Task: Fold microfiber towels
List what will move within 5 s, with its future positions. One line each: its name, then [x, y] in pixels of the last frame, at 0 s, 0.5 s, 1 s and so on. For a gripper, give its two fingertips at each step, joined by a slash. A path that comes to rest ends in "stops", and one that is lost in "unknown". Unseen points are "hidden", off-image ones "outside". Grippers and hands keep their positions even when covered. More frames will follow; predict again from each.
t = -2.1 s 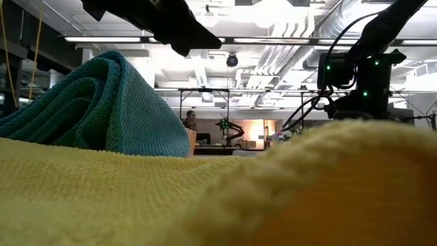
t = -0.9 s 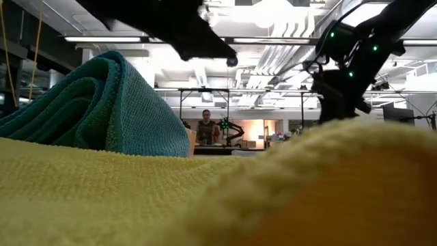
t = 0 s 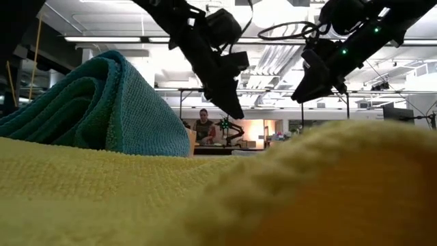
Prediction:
gray microfiber towel: [304, 156] [304, 156] [304, 156] [304, 156] [304, 156] [304, 156] [300, 156] [286, 156] [276, 157] stops
robot's left gripper: [238, 119]/[242, 118] [236, 143]/[241, 146] [231, 147]/[235, 151] [232, 72]/[239, 67] [211, 35]/[211, 34] [199, 13]/[199, 13] [199, 13]/[199, 13] [199, 13]/[199, 13] [196, 24]/[196, 24] [195, 30]/[195, 30] [194, 31]/[194, 31]
robot's right gripper: [293, 99]/[298, 101] [291, 96]/[296, 99] [291, 96]/[296, 99] [299, 106]/[303, 109] [304, 117]/[305, 118] [304, 155]/[304, 155] [301, 158]/[301, 158] [274, 169]/[274, 169] [263, 154]/[263, 154] [321, 145]/[321, 145] [318, 149]/[318, 149]

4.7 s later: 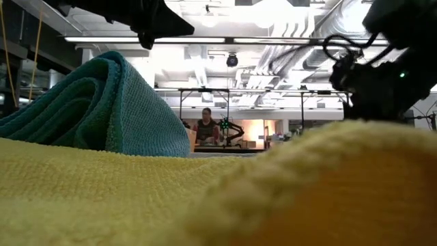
gray microfiber towel: [276, 157] [276, 157] [279, 157] [286, 157] stops
robot's left gripper: [195, 31]/[195, 31] [194, 31]/[194, 31] [194, 33]/[194, 33] [211, 77]/[213, 75] [212, 145]/[209, 147] [211, 159]/[209, 158] [208, 162]/[206, 162] [206, 162]/[205, 162] [206, 163]/[206, 163] [209, 162]/[208, 163] [218, 153]/[216, 156]
robot's right gripper: [327, 150]/[327, 150] [332, 161]/[332, 161] [360, 166]/[360, 166] [347, 122]/[347, 122] [341, 105]/[341, 105] [342, 105]/[342, 105] [360, 130]/[360, 130] [360, 142]/[361, 144] [357, 153]/[359, 158] [355, 160]/[357, 162] [356, 161]/[356, 161]

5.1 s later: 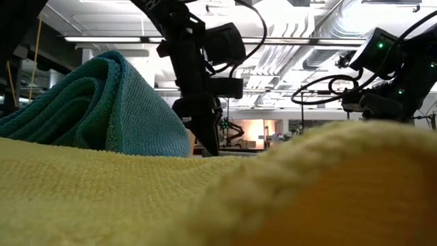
gray microfiber towel: [287, 157] [287, 157] [285, 155] [274, 146] [280, 142] [285, 143] [289, 146] [291, 150] [292, 154] stops
robot's left gripper: [216, 154]/[215, 156] [211, 155]/[210, 157] [205, 150]/[205, 150] [214, 109]/[214, 109] [202, 117]/[202, 117] [200, 128]/[200, 128] [199, 132]/[199, 132] [198, 135]/[197, 136] [185, 123]/[179, 128] [196, 129]/[196, 131] [204, 131]/[204, 130]
robot's right gripper: [357, 161]/[357, 161] [357, 162]/[357, 162] [344, 148]/[344, 148] [340, 126]/[340, 126] [355, 122]/[355, 122] [368, 121]/[368, 121] [379, 138]/[379, 138] [387, 158]/[387, 158] [384, 132]/[379, 130] [403, 138]/[403, 139] [393, 134]/[409, 148]

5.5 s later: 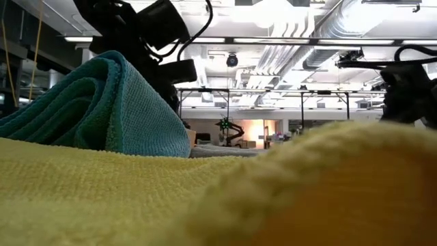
gray microfiber towel: [292, 154] [292, 154] [293, 154] [293, 154] [294, 154] [294, 154] [294, 153] [300, 151] [319, 149] [330, 139] [319, 139]
robot's left gripper: [186, 141]/[186, 144] [172, 149]/[172, 152] [184, 163]/[184, 165] [193, 171]/[193, 171] [193, 162]/[193, 162] [194, 160]/[194, 160] [195, 159]/[195, 159] [205, 145]/[205, 145] [204, 143]/[204, 146] [216, 135]/[217, 137] [224, 133]/[225, 135]
robot's right gripper: [369, 142]/[383, 161] [363, 147]/[379, 167] [362, 147]/[377, 166] [362, 147]/[378, 166] [362, 146]/[377, 166] [360, 146]/[376, 165] [364, 161]/[367, 165] [373, 165]/[374, 165] [393, 142]/[393, 142] [375, 105]/[375, 105] [337, 101]/[337, 101]

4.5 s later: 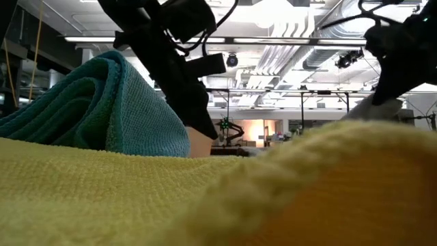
gray microfiber towel: [330, 139] [319, 139] [308, 138] [297, 139] [286, 143] [281, 142] [280, 142] [271, 143] stops
robot's left gripper: [216, 135]/[217, 137] [224, 133]/[225, 135] [228, 161]/[229, 165] [231, 158]/[231, 162] [231, 158]/[232, 161] [231, 157]/[232, 160] [229, 156]/[230, 160] [227, 154]/[228, 158] [219, 115]/[221, 117] [227, 125]/[228, 128] [233, 128]/[233, 128]
robot's right gripper: [375, 105]/[375, 105] [337, 101]/[337, 101] [300, 101]/[300, 101] [271, 110]/[271, 110] [253, 125]/[253, 125] [237, 101]/[242, 111] [249, 95]/[256, 107] [251, 98]/[257, 109] [296, 105]/[299, 108] [316, 110]/[320, 110] [301, 118]/[309, 119]

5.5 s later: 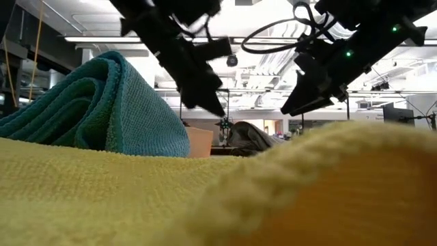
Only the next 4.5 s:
robot's left gripper: [224, 113]/[224, 113] [208, 56]/[208, 56] [213, 92]/[213, 92] [231, 124]/[231, 124] [225, 132]/[225, 132] [223, 133]/[223, 133] [223, 132]/[223, 132] [201, 83]/[201, 83] [189, 48]/[189, 48] [191, 53]/[191, 53]
robot's right gripper: [284, 111]/[291, 113] [276, 102]/[283, 106] [261, 106]/[265, 113] [268, 116]/[270, 121] [286, 127]/[284, 130] [279, 121]/[280, 125] [259, 131]/[264, 129] [257, 144]/[264, 138] [256, 135]/[260, 132] [260, 140]/[262, 138]

